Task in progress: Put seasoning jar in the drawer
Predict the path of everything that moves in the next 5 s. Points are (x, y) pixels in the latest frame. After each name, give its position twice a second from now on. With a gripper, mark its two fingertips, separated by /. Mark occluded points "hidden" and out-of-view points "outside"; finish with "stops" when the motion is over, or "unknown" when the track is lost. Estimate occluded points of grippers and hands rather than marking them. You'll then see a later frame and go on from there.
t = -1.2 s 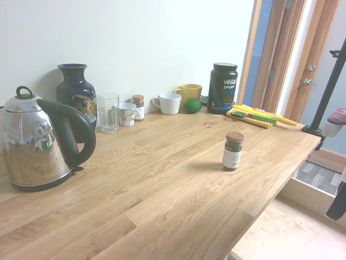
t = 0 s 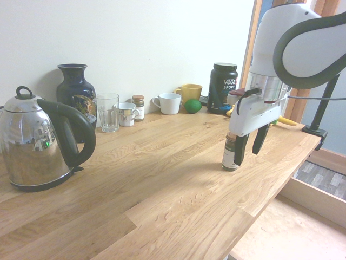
seasoning jar with brown lid: (232, 152) (232, 152) (232, 152) (233, 152) (240, 145) (248, 139) (274, 154) (329, 201) (332, 229) (331, 246) hidden
white gripper with black fingers: (237, 165)/(255, 154) (228, 168)/(246, 157) (226, 171)/(242, 161) (228, 171)/(240, 164) (235, 165)/(248, 158) (243, 159)/(255, 152) (271, 176)/(281, 168) (332, 226)/(335, 215) (333, 254)/(339, 242) (331, 259)/(337, 258) (327, 259)/(337, 259)

